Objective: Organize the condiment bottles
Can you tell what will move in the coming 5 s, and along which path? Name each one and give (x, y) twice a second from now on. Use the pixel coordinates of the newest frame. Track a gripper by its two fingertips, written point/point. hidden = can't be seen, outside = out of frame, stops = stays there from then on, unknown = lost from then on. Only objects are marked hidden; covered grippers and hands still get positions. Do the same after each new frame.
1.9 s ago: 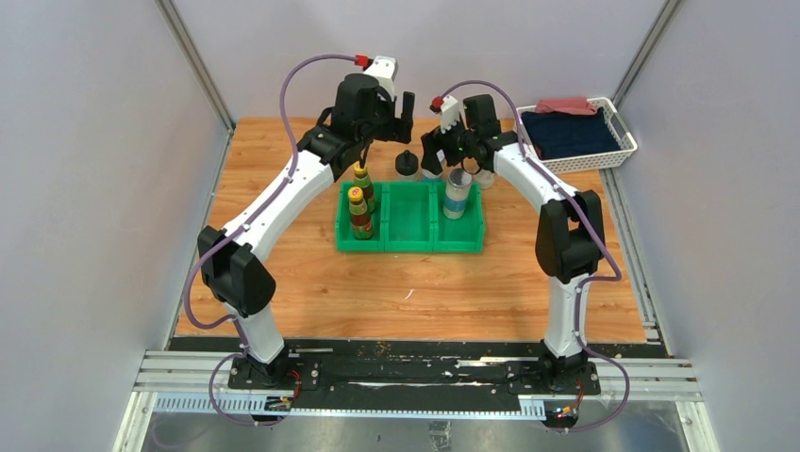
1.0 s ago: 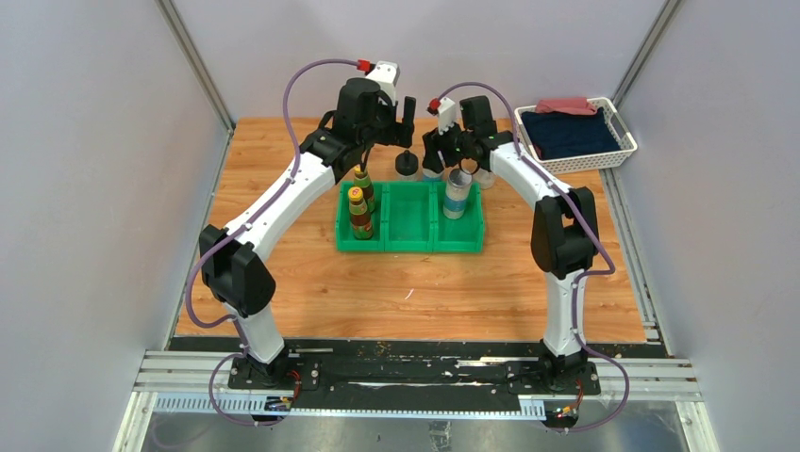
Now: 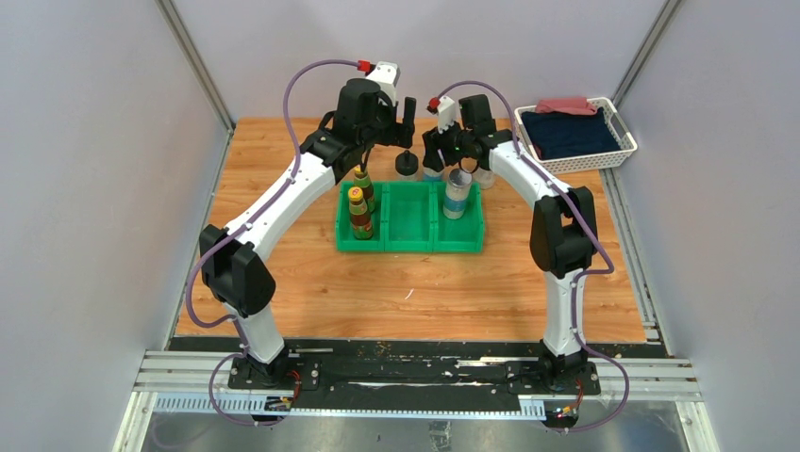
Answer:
blue-label jar with silver lid: (432, 164) (433, 161) (435, 154) (446, 132) (477, 123) (507, 142) (514, 170) (509, 185) (505, 197) stops
robot's left gripper: (380, 120)/(414, 128) (380, 121)/(414, 128) (376, 120)/(411, 127) (375, 121)/(410, 127) (383, 129)/(416, 136) (389, 134)/(421, 142) (391, 140)/(422, 148) (392, 144)/(422, 153) (395, 145)/(425, 154) (397, 155)/(426, 164) (396, 158)/(424, 168)
robot's right gripper: (424, 164)/(438, 153) (424, 160)/(438, 149) (427, 147)/(442, 136) (436, 122)/(454, 110) (464, 104)/(487, 93) (502, 121)/(529, 116) (516, 164)/(541, 167) (512, 173)/(535, 180) (505, 177)/(527, 183) stops

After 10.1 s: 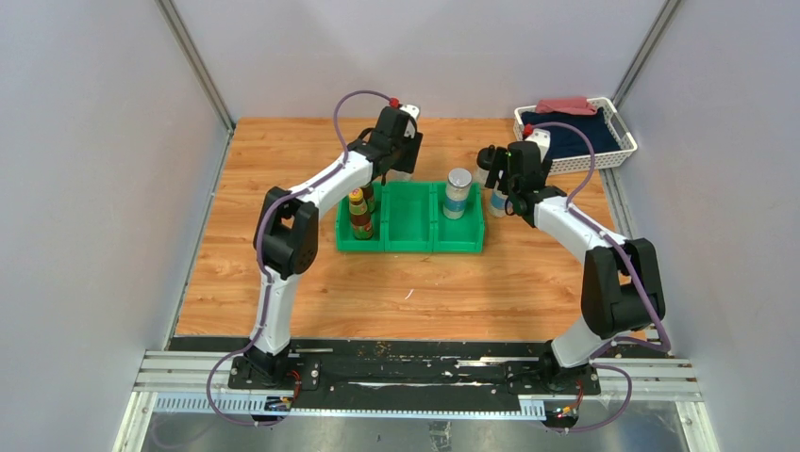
clear shaker with black cap: (404, 165) (405, 156) (408, 149) (410, 149) (410, 161) (409, 175) (409, 188) (410, 190) (411, 192) (410, 196) (408, 203)
robot's left gripper: (394, 157)/(412, 162) (398, 145)/(416, 151) (400, 133)/(420, 140) (402, 134)/(423, 141) (400, 146)/(421, 153) (400, 168)/(420, 174) (402, 174)/(422, 180) (403, 177)/(422, 183) (405, 176)/(424, 181) (405, 182)/(424, 188) (402, 191)/(421, 197)
robot's right gripper: (496, 175)/(525, 183) (497, 172)/(527, 179) (500, 165)/(531, 173) stops

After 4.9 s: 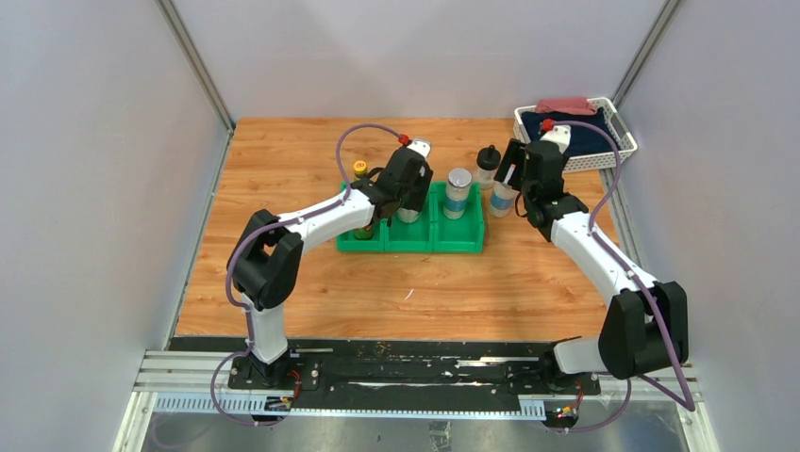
robot's left gripper: (402, 191)/(421, 197) (403, 190)/(422, 195) (402, 189)/(421, 195) (398, 187)/(423, 196) (396, 186)/(423, 195) (395, 186)/(422, 194) (395, 183)/(421, 192) (400, 180)/(427, 189) (399, 180)/(426, 188) (389, 182)/(413, 186) (404, 190)/(404, 190)

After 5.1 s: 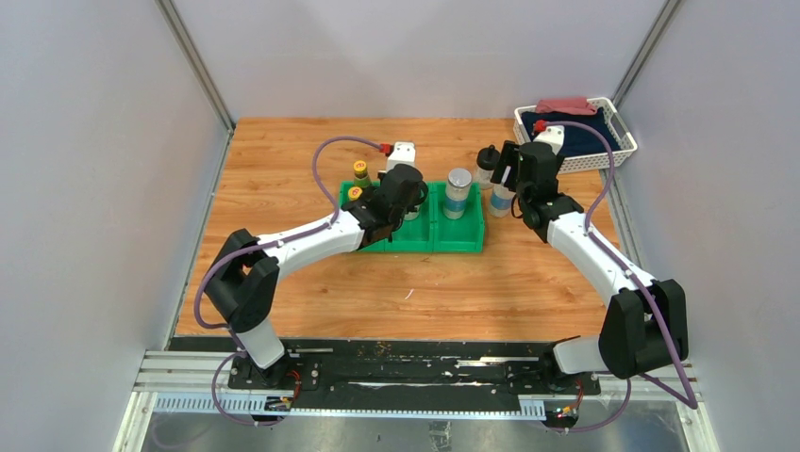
robot's left gripper: (404, 190)/(404, 190) (403, 199)/(403, 199) (402, 205)/(402, 205) (405, 206)/(405, 206) (407, 205)/(407, 205) (410, 203)/(410, 203) (411, 204)/(411, 204) (425, 192)/(425, 192) (405, 167)/(442, 174) (400, 156)/(440, 163) (398, 156)/(438, 163)
robot's right gripper: (501, 165)/(532, 173) (501, 165)/(533, 173) (501, 165)/(532, 173) (501, 165)/(533, 173) (501, 165)/(533, 173) (501, 166)/(533, 173) (500, 167)/(531, 173) (494, 144)/(528, 150) (483, 148)/(517, 151) (480, 150)/(512, 152) (477, 153)/(509, 154)

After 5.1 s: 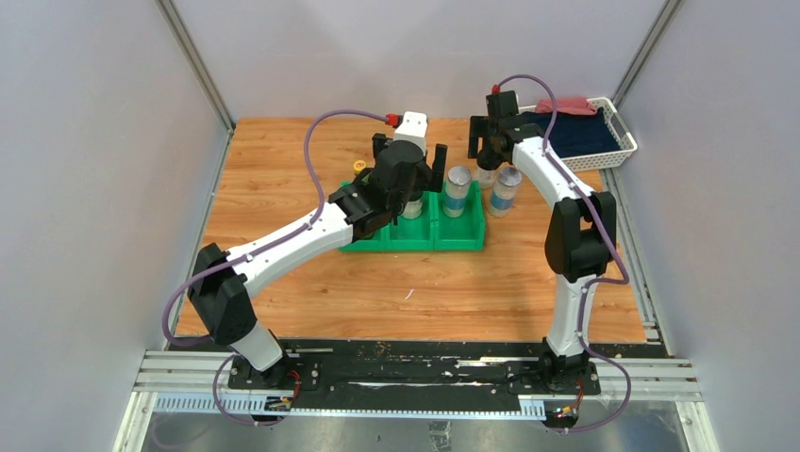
clear shaker with black cap: (486, 167) (486, 167) (486, 167) (486, 167) (485, 161) (482, 146) (455, 159) (428, 172) (412, 184) hidden hidden
robot's left gripper: (398, 157)/(438, 164) (398, 157)/(438, 163) (399, 158)/(438, 164) (399, 160)/(438, 166) (399, 160)/(438, 166) (397, 157)/(436, 163) (377, 141)/(419, 148) (344, 127)/(390, 135) (327, 122)/(373, 129) (323, 122)/(370, 130) (330, 124)/(376, 133)
robot's right gripper: (477, 153)/(508, 154) (475, 154)/(506, 155) (481, 157)/(500, 158) (480, 157)/(501, 157) (478, 152)/(499, 151) (482, 132)/(504, 132) (483, 113)/(507, 111) (432, 146)/(456, 138) (405, 193)/(428, 180) (404, 204)/(426, 191) (402, 205)/(424, 195)

